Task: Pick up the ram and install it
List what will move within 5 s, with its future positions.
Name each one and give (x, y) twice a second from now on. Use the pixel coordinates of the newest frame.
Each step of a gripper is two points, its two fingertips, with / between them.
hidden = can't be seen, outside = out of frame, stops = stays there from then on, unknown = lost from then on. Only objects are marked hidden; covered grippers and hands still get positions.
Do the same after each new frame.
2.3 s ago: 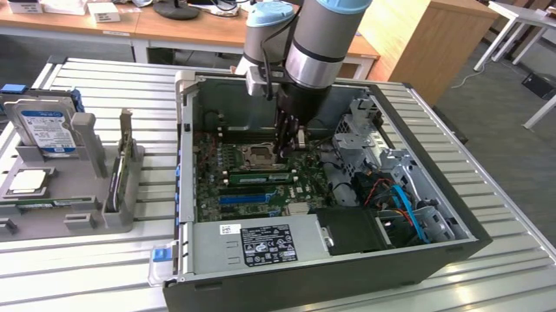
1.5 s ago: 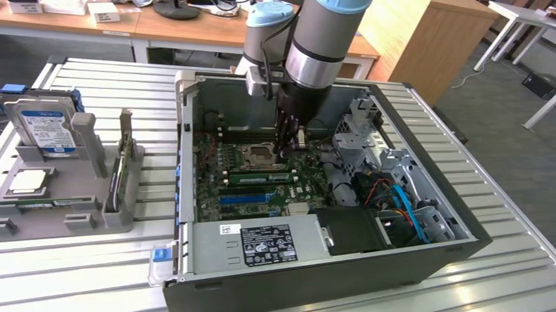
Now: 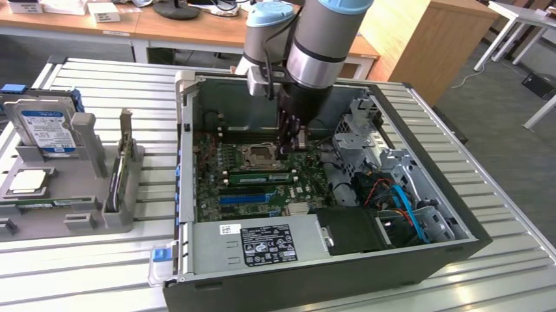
robot gripper: (282, 159)/(282, 150) (289, 159)/(288, 150) (295, 159)/(294, 150) (299, 159)/(298, 151) (299, 162)/(298, 153) (298, 163)/(297, 154) (298, 164)/(297, 155) (297, 166)/(296, 157) stops

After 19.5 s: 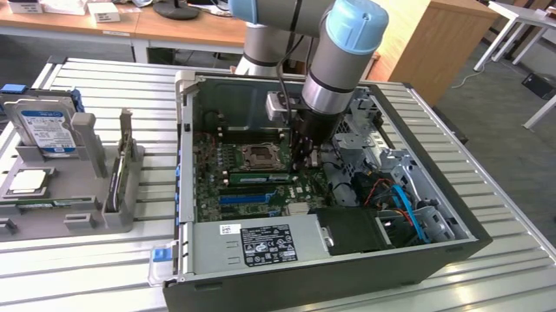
robot gripper: (294, 172)/(293, 169) (295, 169)/(294, 166) (295, 167)/(295, 165) (295, 167)/(295, 165) (290, 169)/(289, 166) (283, 169)/(282, 167) (275, 170)/(274, 167) (268, 170)/(267, 167) (262, 170)/(261, 167) (256, 170)/(256, 167) (255, 170)/(255, 168)

